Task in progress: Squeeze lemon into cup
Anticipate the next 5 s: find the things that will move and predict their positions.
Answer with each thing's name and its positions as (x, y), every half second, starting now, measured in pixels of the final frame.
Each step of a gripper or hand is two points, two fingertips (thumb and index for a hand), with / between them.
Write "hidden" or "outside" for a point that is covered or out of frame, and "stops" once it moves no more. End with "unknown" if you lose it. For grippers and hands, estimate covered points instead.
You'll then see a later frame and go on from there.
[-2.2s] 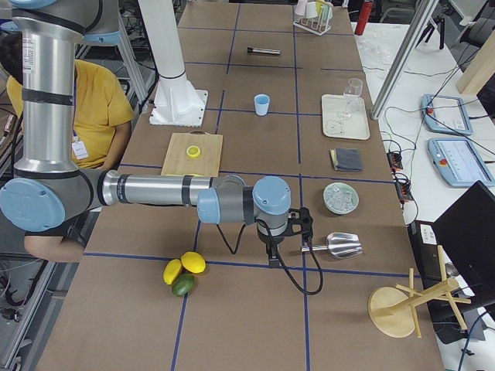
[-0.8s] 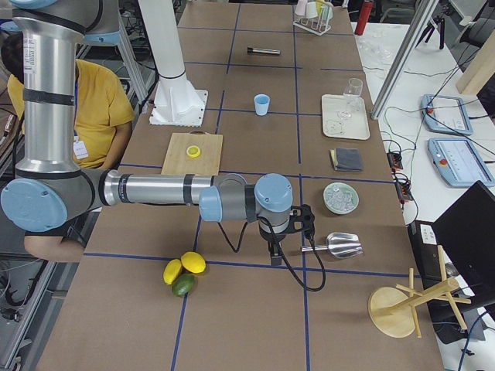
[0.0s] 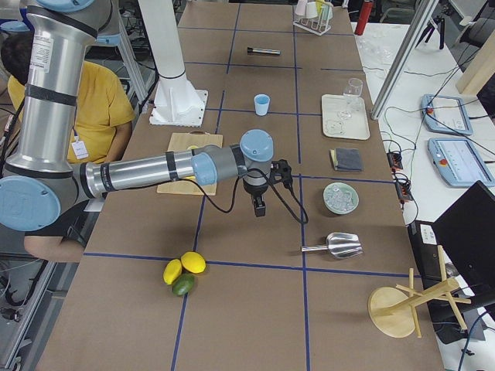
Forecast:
robot's right gripper: (253, 192)/(258, 215) (242, 171)/(246, 192) (221, 147)/(223, 165) (204, 138)/(203, 155) (195, 141)/(191, 157) (192, 142)/(187, 157) stops

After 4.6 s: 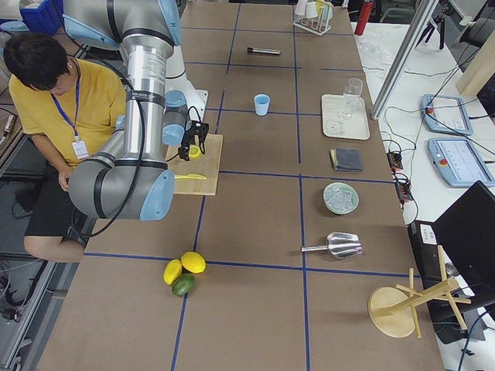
yellow lemon slice: (193, 151) (193, 151) (194, 151) (195, 150) (197, 148) (198, 146) (201, 142) (210, 125) (232, 105) (252, 91) (256, 93)
hand on the left: (73, 182)/(70, 190) (74, 181)/(74, 188) (74, 182)/(74, 189) (73, 184)/(72, 191) (73, 183)/(73, 190) (74, 182)/(73, 189) (75, 181)/(74, 188) (82, 178)/(81, 185) stops
robot's right gripper: (193, 145)/(188, 160) (194, 145)/(188, 160) (195, 146)/(190, 159) (196, 147)/(192, 157) (198, 146)/(195, 155) (199, 146)/(196, 153) (199, 143)/(196, 150) (207, 128)/(204, 135) (231, 105)/(227, 112) (257, 90)/(253, 96) (266, 90)/(262, 97)

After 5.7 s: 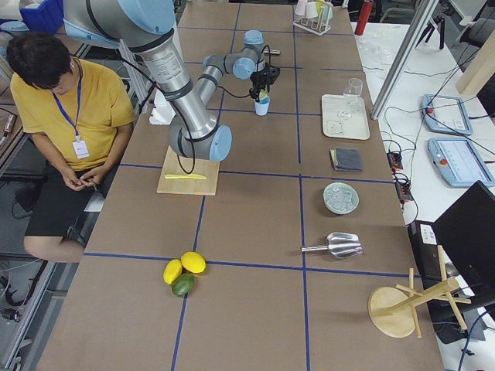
hand on the left: (82, 183)/(84, 188) (83, 182)/(84, 187) (84, 181)/(84, 186) (84, 181)/(83, 187) (83, 181)/(82, 188) (82, 179)/(83, 187) (81, 177)/(83, 185) (80, 176)/(83, 184) stops
robot's left gripper: outside outside outside (285, 5)/(282, 10) (277, 32)/(275, 38) (274, 40)/(272, 47) (272, 46)/(270, 53) (271, 48)/(270, 54) stops
robot's right gripper: (262, 94)/(257, 102) (262, 93)/(256, 102) (260, 93)/(252, 105) (260, 109)/(255, 123) (263, 127)/(261, 142) (263, 133)/(261, 149) (262, 134)/(261, 149) (262, 134)/(261, 149) (262, 132)/(260, 148) stops

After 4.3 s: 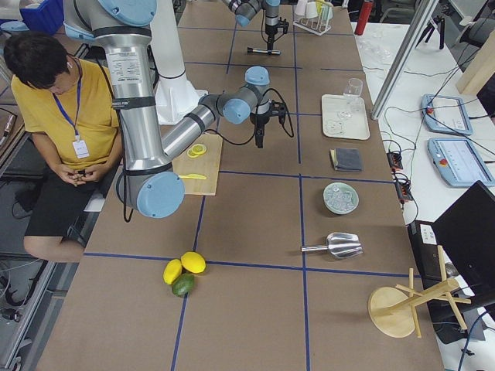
steel muddler with black tip: (264, 52) (264, 50) (264, 48) (267, 39) (270, 41) (274, 49) (269, 59) (267, 64) (266, 66) (266, 72) (267, 78)
hand on the left: (80, 174)/(83, 182) (78, 174)/(82, 182) (77, 173)/(81, 182) (78, 174)/(82, 183) (78, 174)/(81, 181) (79, 172)/(80, 179) (74, 172)/(75, 179) (72, 173)/(73, 180) (73, 172)/(74, 179) outside outside
robot's left gripper: (271, 49)/(270, 54) (270, 51)/(269, 54) (271, 48)/(270, 50) (274, 35)/(273, 37) (279, 42)/(277, 43) (283, 47)/(280, 48) (277, 55)/(275, 57) (274, 59)/(272, 61) (274, 59)/(271, 61) (271, 67)/(269, 69) (273, 71)/(271, 74)
robot's right gripper: (261, 130)/(259, 146) (261, 129)/(260, 145) (262, 128)/(260, 144) (265, 129)/(263, 145) (269, 134)/(266, 151) (271, 145)/(270, 163) (271, 153)/(270, 171) (271, 154)/(271, 174) (270, 148)/(271, 168) (272, 155)/(273, 175) (269, 160)/(270, 180)

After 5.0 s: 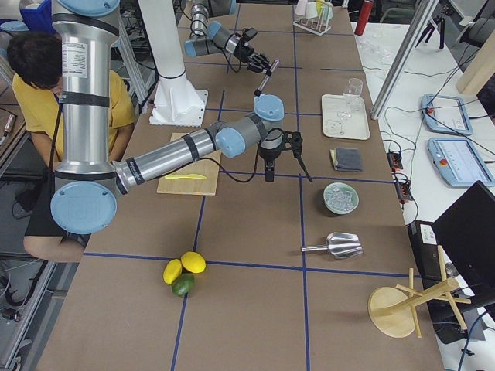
steel muddler with black tip: (267, 78) (269, 83) (271, 88) (271, 90) (270, 92) (274, 79) (278, 63) (281, 53) (278, 50) (275, 50) (272, 50)
robot's left gripper: (274, 71)/(271, 74) (278, 75)/(276, 78) (279, 82)/(277, 85) (278, 87)/(276, 90) (278, 87)/(276, 90) (279, 75)/(276, 78) (286, 59)/(283, 62) (289, 53)/(285, 55) (285, 49)/(284, 52) (280, 47)/(279, 50) (277, 49)/(276, 52)

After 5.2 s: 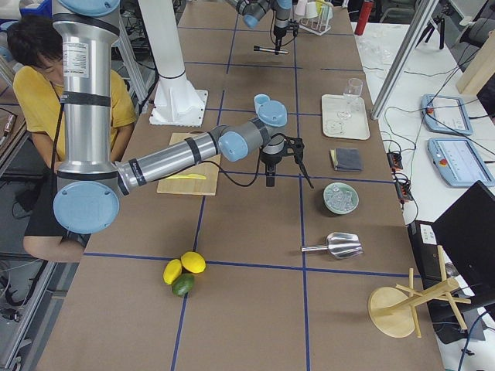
robot's left gripper: (277, 50)/(276, 53) (276, 52)/(276, 55) (276, 53)/(276, 56) (277, 49)/(276, 57) (282, 29)/(280, 37) (286, 1)/(283, 7) outside/(282, 2) outside outside outside outside
robot's right gripper: (270, 165)/(270, 185) (270, 165)/(270, 185) (270, 165)/(270, 185) (270, 167)/(269, 187) (276, 178)/(276, 199) (273, 208)/(275, 232) (276, 217)/(278, 243) (277, 221)/(278, 248) (276, 223)/(276, 250) (276, 224)/(277, 251) (274, 228)/(274, 254)

